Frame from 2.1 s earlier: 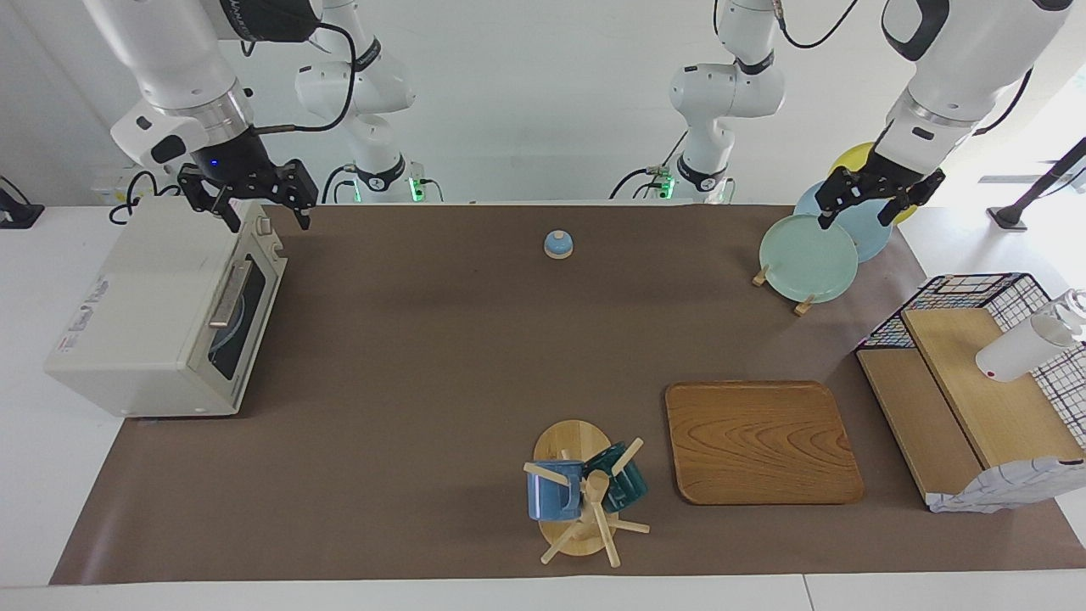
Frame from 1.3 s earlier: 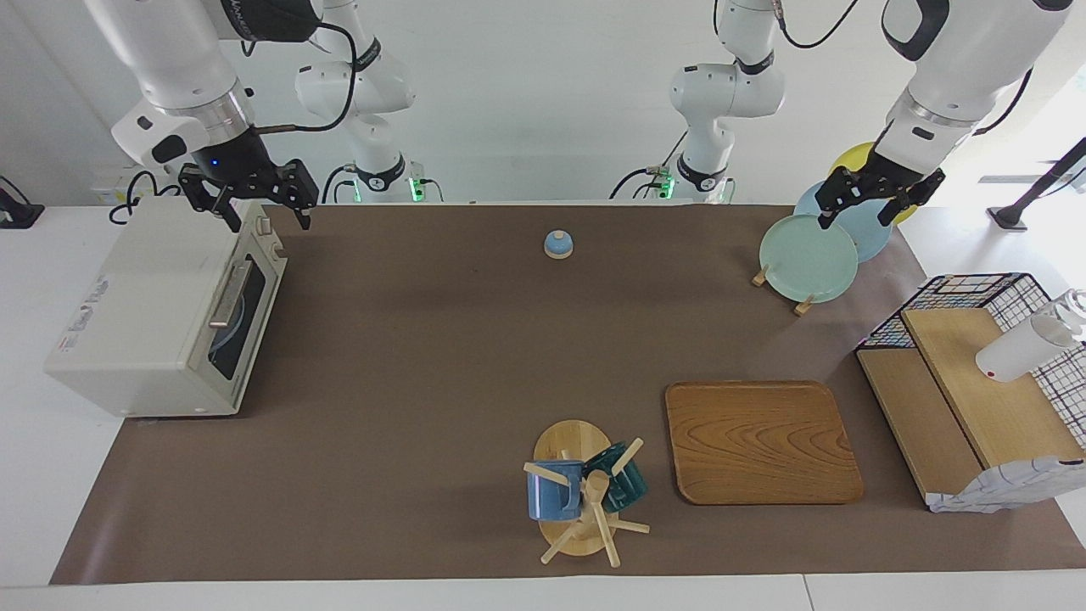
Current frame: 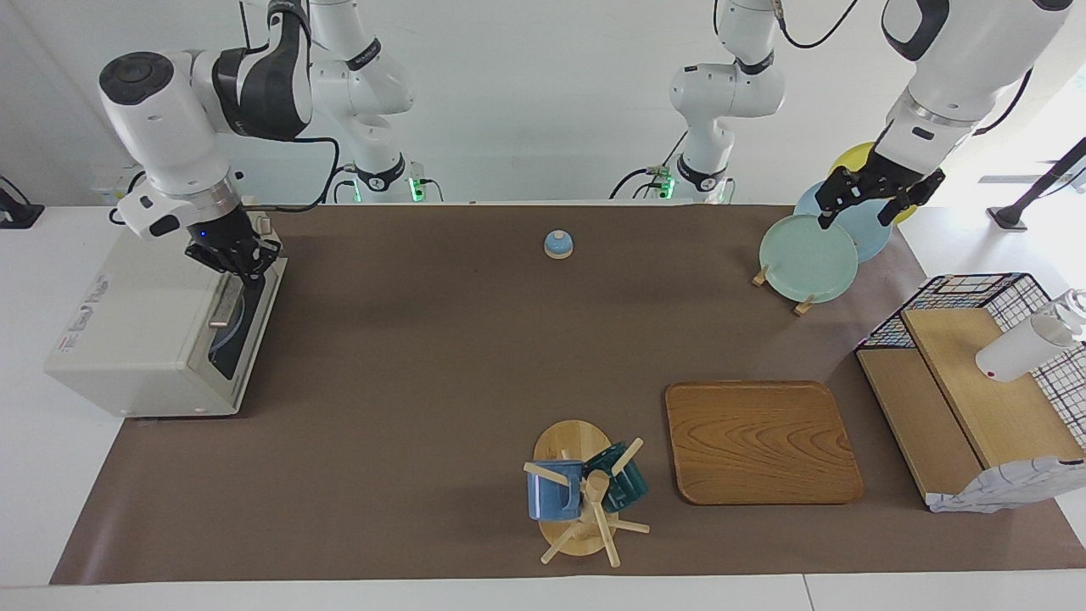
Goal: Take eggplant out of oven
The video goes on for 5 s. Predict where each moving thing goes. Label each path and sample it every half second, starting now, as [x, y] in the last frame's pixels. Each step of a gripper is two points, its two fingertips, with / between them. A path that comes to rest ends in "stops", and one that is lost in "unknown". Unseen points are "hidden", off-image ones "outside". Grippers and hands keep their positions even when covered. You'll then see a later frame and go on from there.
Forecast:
oven door with glass window: [243, 321] [243, 321] [243, 321] [244, 321] [256, 319] [268, 320] [285, 326] [296, 335] stops
robot's right gripper: [251, 286]/[251, 286] [228, 298]/[229, 298] [234, 300]/[234, 300] [243, 301]/[243, 301] [266, 308]/[267, 308] [288, 317]/[289, 317] [316, 340]/[317, 340] [337, 357]/[338, 357] [354, 365]/[355, 365] [369, 354]/[373, 354] [314, 323]/[342, 322]

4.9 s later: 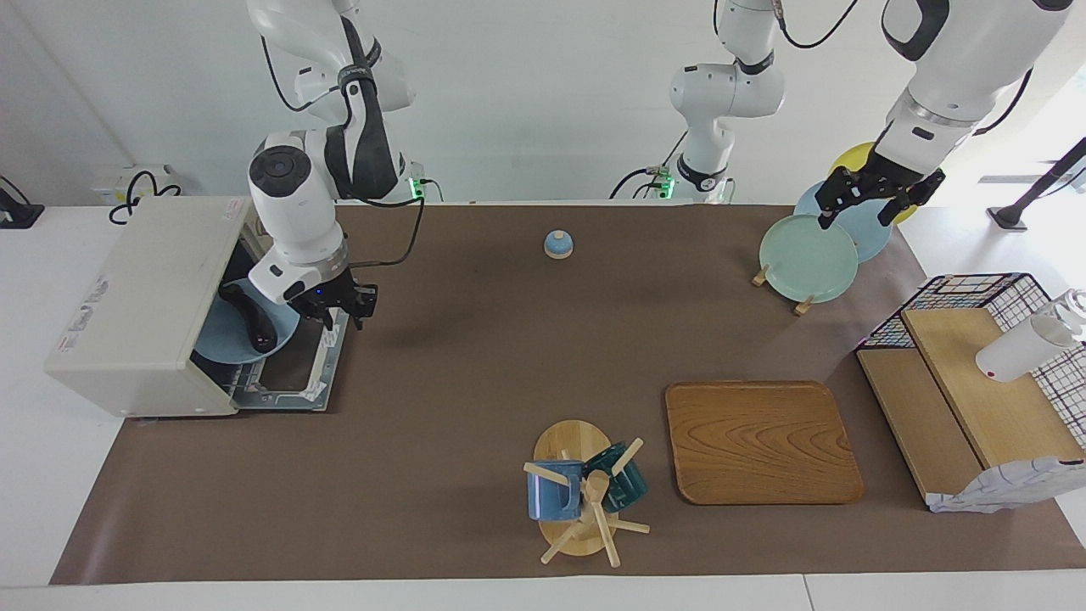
light blue plate: [239, 321] [239, 321] [239, 321] [239, 321] [239, 321] [246, 324] [287, 323] [384, 294] [485, 283] [546, 303] [558, 316]
purple eggplant: [249, 317] [249, 317] [249, 317] [249, 317] [249, 317] [253, 320] [288, 319] [381, 294] [480, 284] [541, 306] [553, 319]
robot's right gripper: [331, 328]/[358, 327] [287, 322]/[311, 321] [287, 326]/[306, 325] [288, 327]/[306, 327] [287, 326]/[299, 326] [289, 322]/[292, 322] [333, 309]/[335, 308] [431, 289]/[433, 289] [537, 268]/[538, 269] [595, 305]/[596, 305] [603, 314]/[605, 314]

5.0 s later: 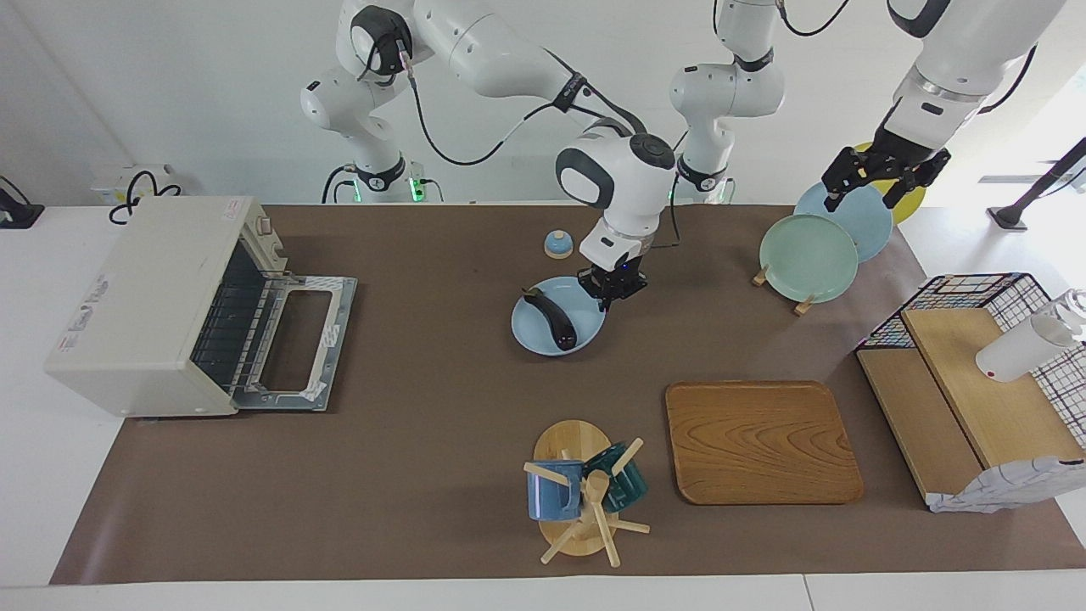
oven door with glass window: [299, 343] [299, 343] [299, 343] [299, 343] [299, 343] [299, 343] [299, 343] [299, 343] [298, 342] [287, 328] [273, 321]
purple eggplant: [553, 319] [558, 324] [557, 324] [557, 324] [557, 324] [557, 324] [557, 324] [557, 324] [557, 324] [557, 327] [578, 323]
robot's left gripper: [833, 206]/[888, 202] [832, 208]/[886, 204] [821, 217]/[873, 211] [759, 244]/[807, 233] [658, 284]/[700, 270] [568, 340]/[605, 324] [541, 359]/[579, 344] [545, 351]/[583, 335] [545, 349]/[574, 336] [549, 347]/[566, 340] [584, 339]/[601, 332]
robot's right gripper: [603, 314]/[605, 314] [610, 322]/[616, 322] [589, 311]/[611, 312] [478, 288]/[501, 290] [395, 322]/[396, 322] [362, 334]/[363, 334] [358, 336]/[358, 336] [349, 336]/[349, 336] [344, 331]/[344, 331] [323, 319]/[323, 320] [298, 307]/[298, 307]

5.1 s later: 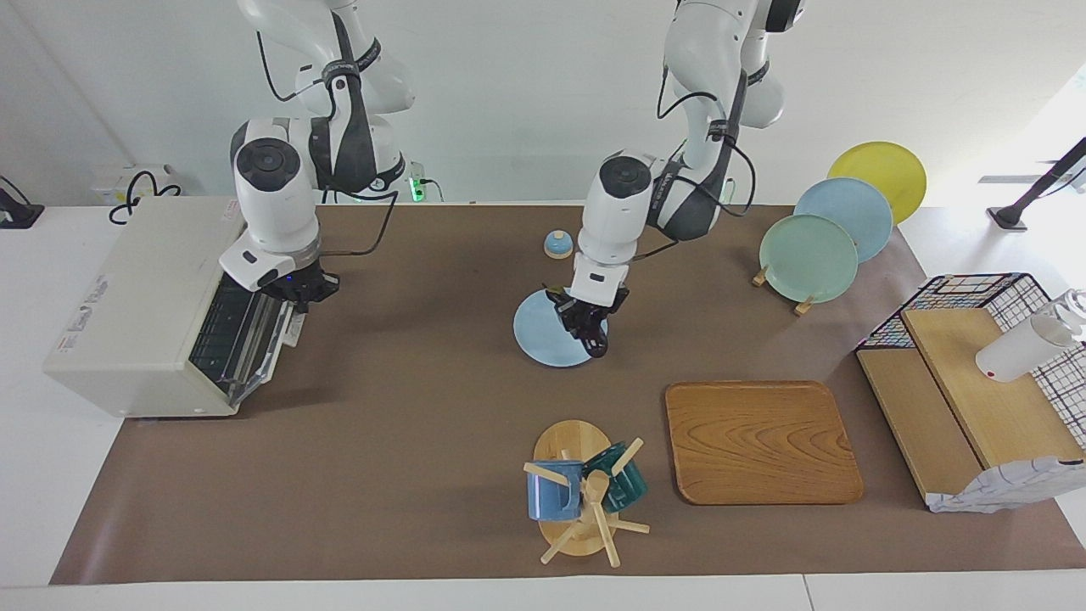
oven door with glass window: [271, 321] [249, 319] stops
purple eggplant: [580, 322] [727, 361] [792, 377] [799, 446] [780, 445] [760, 439] stops
robot's left gripper: [593, 340]/[611, 333] [724, 381]/[743, 374] [805, 419]/[825, 414] [793, 464]/[813, 460] [759, 456]/[779, 453] [750, 450]/[777, 447] [753, 446]/[800, 441] [825, 384]/[873, 375] [865, 278]/[918, 270] [839, 223]/[892, 218] [820, 228]/[873, 223]
robot's right gripper: [293, 305]/[294, 305] [255, 295]/[256, 295] [243, 293]/[243, 293] [241, 290]/[241, 290] [263, 288]/[264, 288] [320, 283]/[337, 281] [272, 255]/[332, 251] [231, 234]/[293, 234] [224, 226]/[287, 226] stops

